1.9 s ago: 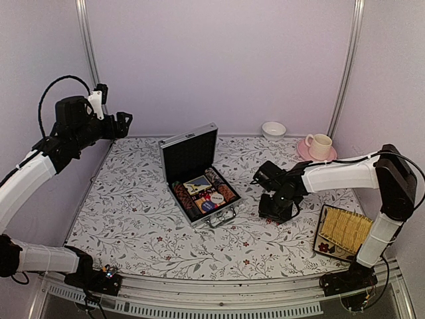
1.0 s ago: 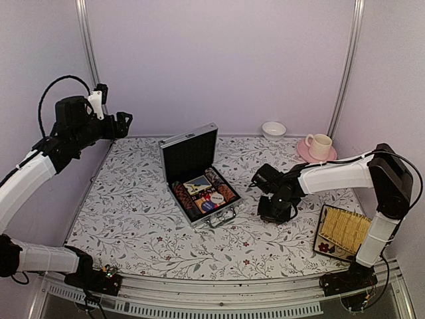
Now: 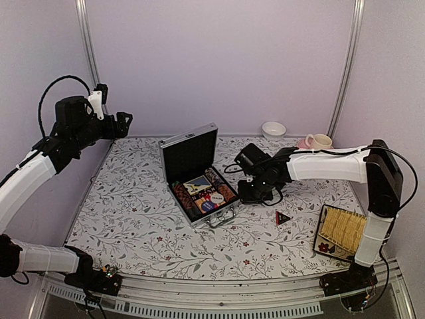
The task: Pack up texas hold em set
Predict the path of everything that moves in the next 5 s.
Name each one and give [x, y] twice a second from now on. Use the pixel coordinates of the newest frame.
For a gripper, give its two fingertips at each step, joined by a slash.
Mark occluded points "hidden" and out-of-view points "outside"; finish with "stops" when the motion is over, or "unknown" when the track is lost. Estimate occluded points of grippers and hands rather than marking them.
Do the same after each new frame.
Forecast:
robot's left gripper: [107, 117]/[131, 117] [107, 117]/[131, 117] [107, 117]/[131, 117] [107, 117]/[131, 117] [107, 117]/[131, 117] [107, 117]/[131, 117] [106, 117]/[130, 117] [104, 117]/[129, 117] [103, 117]/[128, 117] [103, 113]/[127, 111] [91, 118]/[115, 115]
robot's right gripper: [242, 201]/[246, 201] [207, 192]/[209, 192] [199, 193]/[202, 192] [195, 193]/[198, 192] [196, 197]/[199, 196] [195, 197]/[200, 195] [193, 193]/[198, 191] [203, 179]/[211, 177] [247, 194]/[260, 193] [275, 208]/[294, 210] [277, 216]/[297, 218]

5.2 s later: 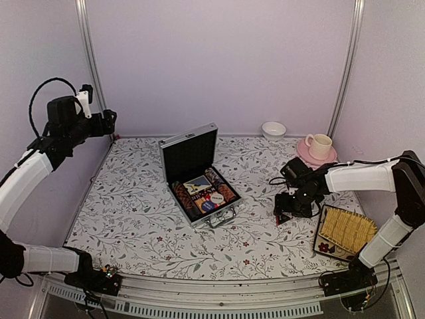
black triangular all-in marker: [282, 218] [282, 218] [281, 218] [279, 218] [277, 218] [255, 207] [226, 193] [201, 189] [196, 188] stops
robot's right gripper: [274, 213]/[295, 215] [275, 215]/[294, 216] [273, 218]/[290, 218] [273, 218]/[290, 218] [271, 217]/[286, 216] [269, 213]/[284, 211] [222, 191]/[238, 190] [195, 189]/[209, 186] [190, 187]/[203, 183] stops

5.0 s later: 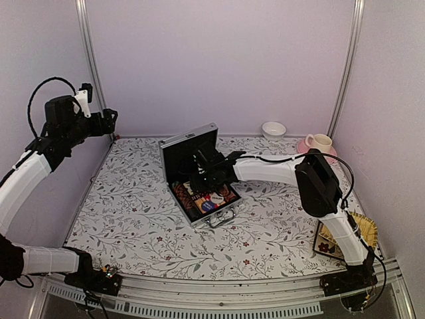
silver poker case: [199, 177] [199, 177] [199, 177] [199, 177] [199, 177] [201, 179] [205, 193] stops
robot's left gripper: [92, 116]/[116, 114] [92, 116]/[116, 114] [89, 116]/[113, 114] [100, 117]/[125, 116] [162, 119]/[179, 116] [181, 142]/[194, 137] [196, 163]/[209, 165] [198, 172]/[212, 183] [196, 195]/[205, 205] [191, 198]/[200, 207] [187, 194]/[196, 202]
robot's right gripper: [192, 186]/[206, 183] [189, 186]/[206, 182] [202, 163]/[221, 158] [258, 166]/[275, 167] [262, 167]/[277, 171] [265, 168]/[280, 172] [267, 166]/[282, 171] [262, 173]/[273, 176] [226, 208]/[236, 212] [216, 209]/[227, 212] [215, 216]/[226, 217]

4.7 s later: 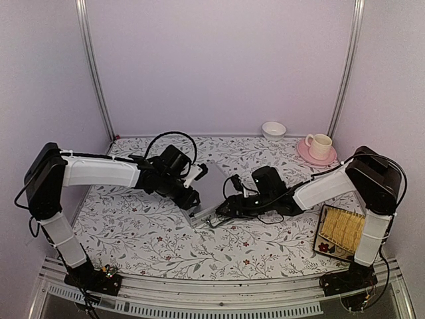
robot's left gripper: [188, 195]/[198, 203] [187, 194]/[196, 202] [187, 194]/[196, 202] [187, 194]/[196, 202] [187, 195]/[197, 203] [187, 195]/[197, 203] [185, 195]/[196, 204] [186, 181]/[197, 189] [186, 189]/[197, 196] stops
robot's right gripper: [216, 213]/[227, 215] [213, 216]/[225, 217] [211, 217]/[223, 217] [209, 214]/[221, 216] [208, 212]/[220, 215] [206, 206]/[217, 210] [214, 205]/[222, 207] [215, 213]/[217, 213] [219, 218]/[219, 218] stops

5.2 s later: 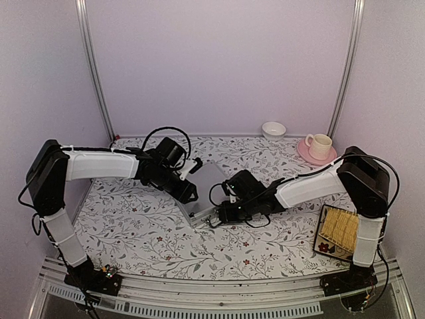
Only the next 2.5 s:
robot's left gripper: [186, 192]/[197, 199] [186, 192]/[197, 199] [179, 172]/[195, 181] [182, 155]/[203, 158] [105, 158]/[124, 152] [86, 171]/[105, 164]
robot's right gripper: [220, 219]/[220, 219] [219, 219]/[220, 219] [222, 214]/[231, 212] [237, 172]/[254, 174] [298, 154]/[314, 159] [339, 160]/[354, 167]

